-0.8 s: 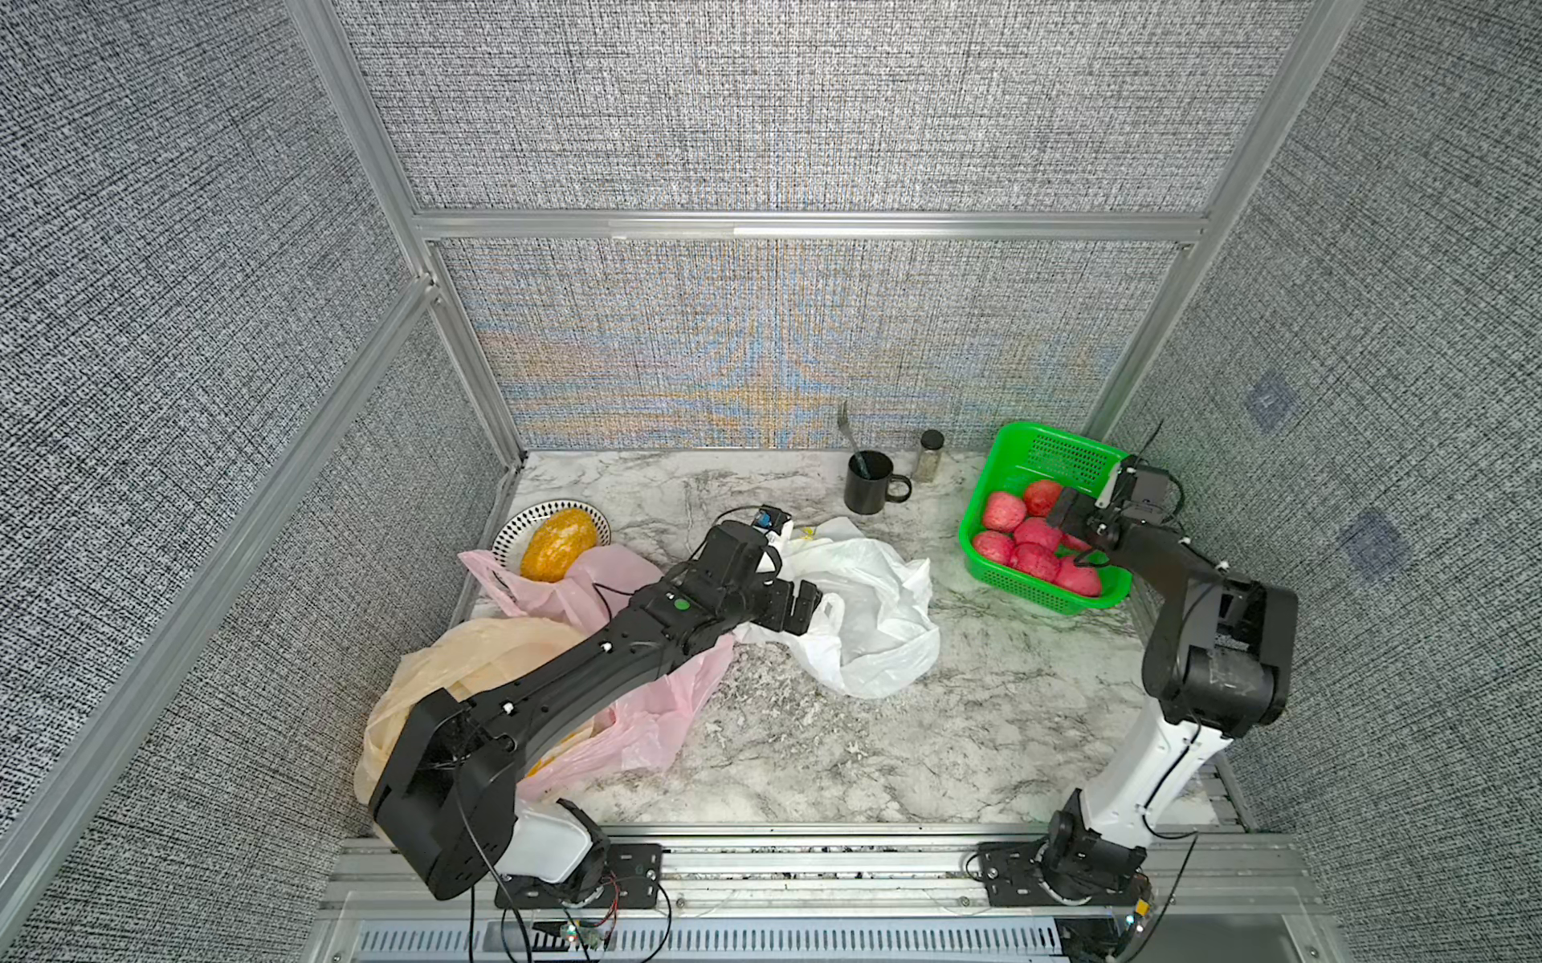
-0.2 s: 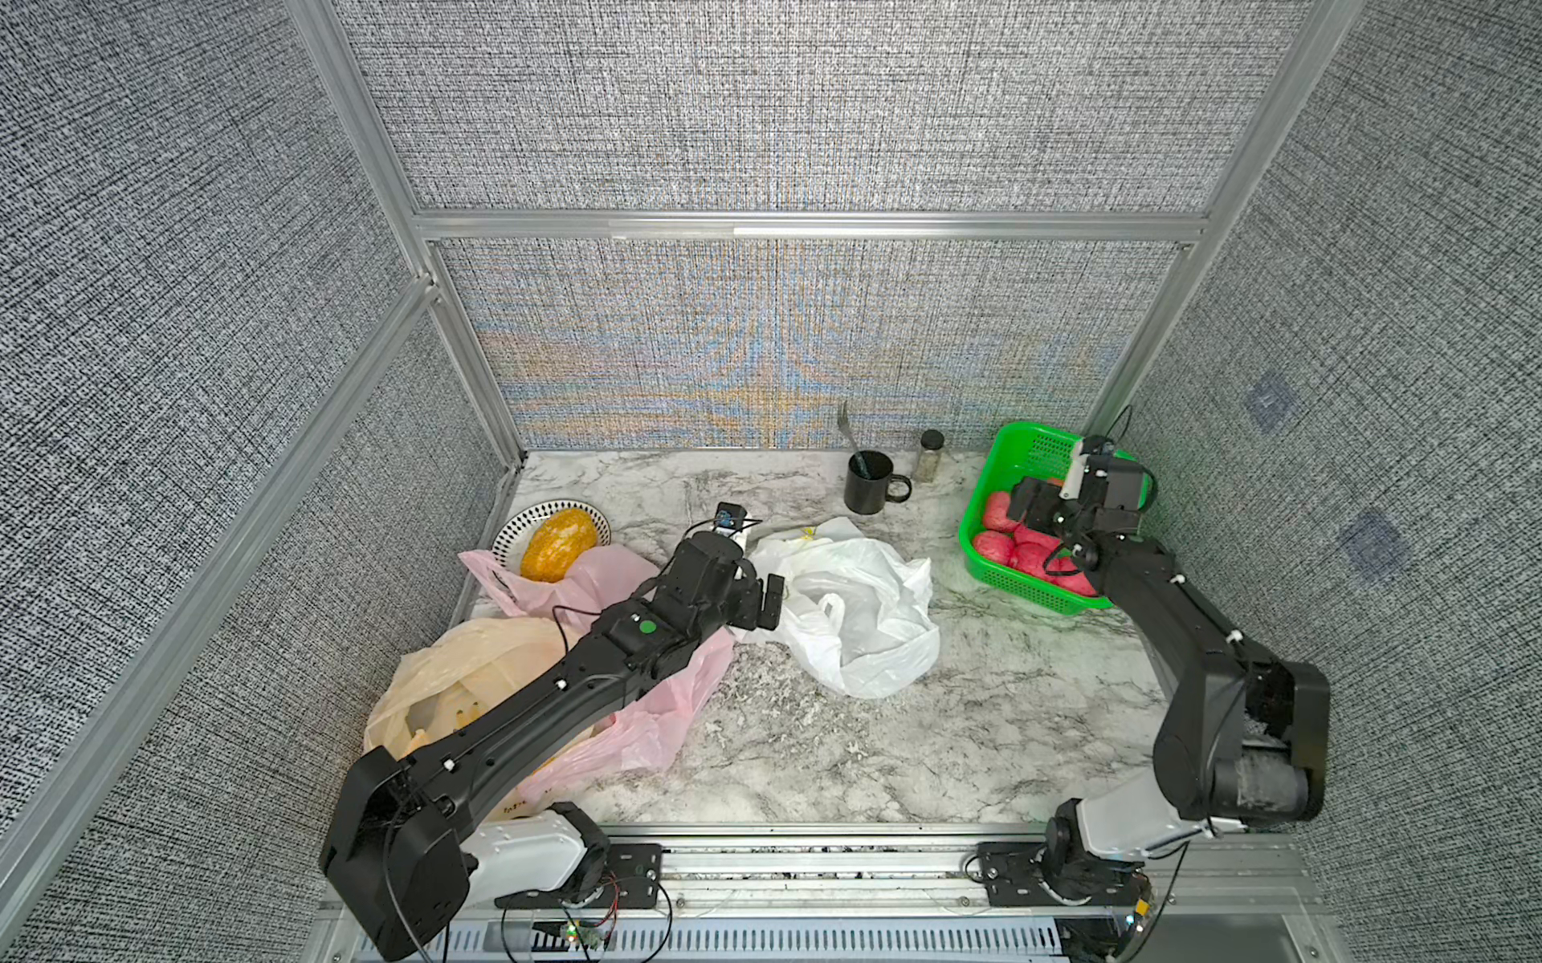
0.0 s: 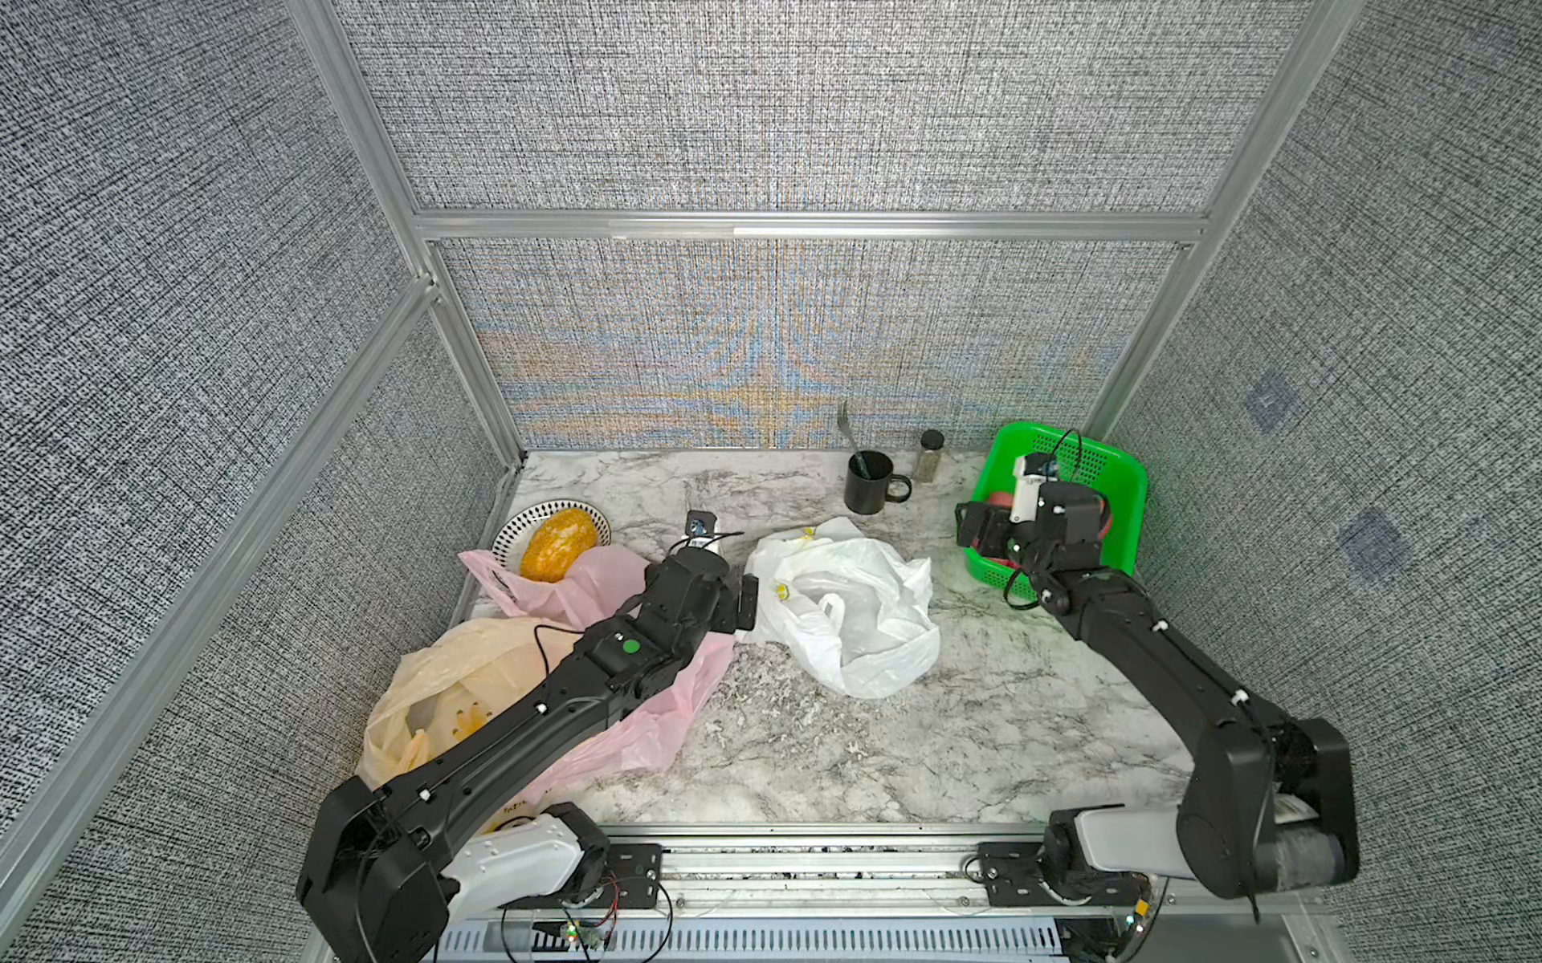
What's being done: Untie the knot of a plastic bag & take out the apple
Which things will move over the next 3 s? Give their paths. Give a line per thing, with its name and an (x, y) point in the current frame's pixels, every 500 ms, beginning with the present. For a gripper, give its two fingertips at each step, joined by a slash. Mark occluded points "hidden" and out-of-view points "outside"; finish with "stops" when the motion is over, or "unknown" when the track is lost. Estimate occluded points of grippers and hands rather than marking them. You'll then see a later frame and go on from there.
robot's left gripper: (683, 569)/(749, 578) (631, 594)/(697, 598) (595, 608)/(659, 599) (549, 605)/(616, 593) (568, 583)/(631, 578) stops
robot's right gripper: (962, 507)/(1020, 515) (959, 563)/(1017, 566) (989, 561)/(1049, 568) (988, 579)/(1049, 583) stops

